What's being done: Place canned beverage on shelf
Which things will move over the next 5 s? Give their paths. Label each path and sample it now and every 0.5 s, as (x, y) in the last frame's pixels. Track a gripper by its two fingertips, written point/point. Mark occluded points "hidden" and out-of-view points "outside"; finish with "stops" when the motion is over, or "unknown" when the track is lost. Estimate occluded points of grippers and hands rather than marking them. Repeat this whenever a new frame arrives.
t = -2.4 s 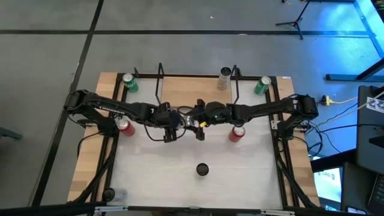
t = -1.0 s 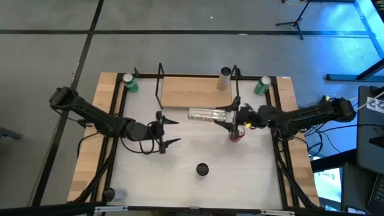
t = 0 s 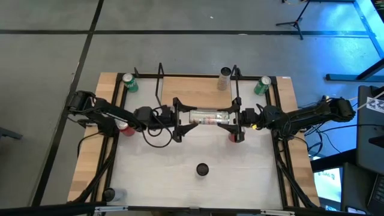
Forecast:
silver can with black lid: (209, 118) (208, 119) (206, 114) (200, 98) (209, 95) (212, 99) (215, 104) (218, 105) (219, 99) (221, 93) (223, 92)
robot's left gripper: (197, 109)/(198, 124) (198, 112)/(198, 123) (198, 105)/(199, 116) (197, 88)/(200, 97) (208, 83)/(210, 92) (212, 87)/(212, 97) (218, 98)/(215, 108) (223, 95)/(221, 106) (225, 93)/(223, 103) (226, 84)/(225, 94) (228, 83)/(228, 92)
robot's right gripper: (218, 122)/(218, 111) (218, 123)/(218, 111) (224, 120)/(226, 106) (226, 112)/(230, 101) (226, 117)/(229, 106) (226, 118)/(229, 108) (223, 116)/(225, 108) (222, 108)/(222, 108) (223, 106)/(224, 106) (233, 104)/(233, 104) (233, 104)/(233, 104)

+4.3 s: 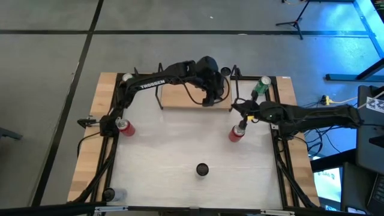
robot's left gripper: (224, 87)/(223, 97) (228, 83)/(228, 93) (227, 80)/(228, 89) (229, 86)/(229, 95) (228, 87)/(227, 96) (229, 86)/(228, 96) (231, 85)/(230, 96) (228, 78)/(229, 91) (217, 94)/(217, 105) (221, 101)/(219, 112) (220, 93)/(220, 103)

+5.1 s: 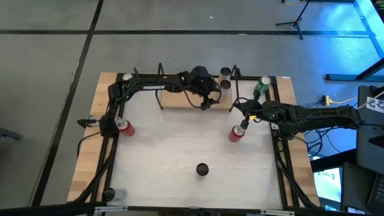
silver can with black lid: (202, 170) (202, 170) (202, 170) (202, 170) (202, 170) (202, 170) (202, 170) (203, 170) (203, 170) (206, 157) (208, 118)
robot's left gripper: (220, 91)/(220, 102) (219, 92)/(219, 103) (208, 121)/(208, 133) (199, 159)/(199, 173) (200, 178)/(197, 194) (205, 162)/(205, 177) (204, 161)/(204, 175) (204, 164)/(204, 177) (205, 164)/(205, 175) (207, 148)/(208, 159) (206, 107)/(210, 118)
robot's right gripper: (233, 104)/(233, 104) (233, 104)/(233, 104) (229, 112)/(229, 112) (225, 135)/(225, 134) (225, 143)/(225, 143) (225, 139)/(225, 139) stops

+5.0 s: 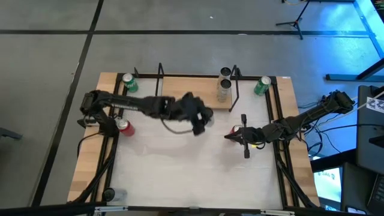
silver can with black lid: (208, 118) (206, 94) (202, 76) (207, 76) (208, 77) stops
robot's left gripper: (206, 107)/(210, 118) (205, 84)/(209, 92) (200, 66)/(204, 74) (207, 66)/(210, 74) (209, 68)/(212, 75) (209, 68)/(212, 76) (211, 69)/(214, 78) (212, 66)/(215, 75) (213, 63)/(216, 74) (195, 88)/(197, 100) (172, 116)/(175, 129)
robot's right gripper: (224, 137)/(224, 137) (224, 130)/(224, 130) (225, 113)/(225, 113) (226, 99)/(226, 99) (228, 95)/(228, 95) (227, 96)/(227, 96) (227, 96)/(227, 96) (227, 96)/(227, 96) (227, 96)/(227, 96) (226, 96)/(226, 95) (220, 113)/(220, 113)

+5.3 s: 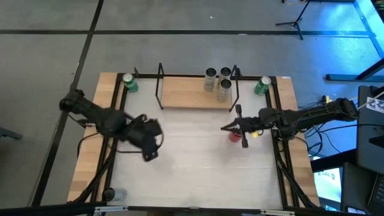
silver can with black lid: (115, 194) (115, 194) (115, 194) (115, 194) (115, 194) (115, 194) (115, 194) (115, 194) (124, 189) (154, 170) (181, 134)
robot's left gripper: (157, 134)/(160, 146) (150, 149)/(155, 160) (156, 149)/(160, 162) (141, 160)/(147, 173) (113, 174)/(122, 185) (103, 184)/(113, 195) (105, 192)/(114, 202) (106, 192)/(115, 202) (119, 189)/(125, 197) (151, 167)/(156, 177) (173, 129)/(177, 138)
robot's right gripper: (221, 129)/(221, 129) (220, 148)/(220, 148) (221, 157)/(221, 157) (221, 157)/(221, 157) (221, 154)/(221, 154) stops

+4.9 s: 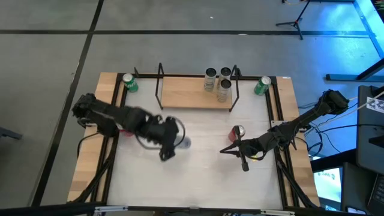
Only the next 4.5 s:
silver can with black lid: (179, 142) (187, 104) (194, 96) (199, 93) (201, 94) (204, 95) (206, 96) (207, 94) (208, 91) (209, 90)
robot's left gripper: (170, 137)/(174, 147) (177, 100)/(181, 109) (187, 91)/(190, 100) (192, 88)/(195, 96) (197, 88)/(199, 96) (197, 90)/(199, 99) (198, 92)/(200, 101) (202, 94)/(203, 103) (206, 87)/(208, 97) (203, 83)/(206, 92)
robot's right gripper: (220, 152)/(220, 152) (219, 142)/(219, 142) (216, 122)/(216, 122) (218, 112)/(218, 112) (219, 108)/(219, 108) (219, 108)/(219, 108) (214, 107)/(214, 107) (213, 104)/(213, 104) (215, 104)/(215, 104) (231, 106)/(231, 106)

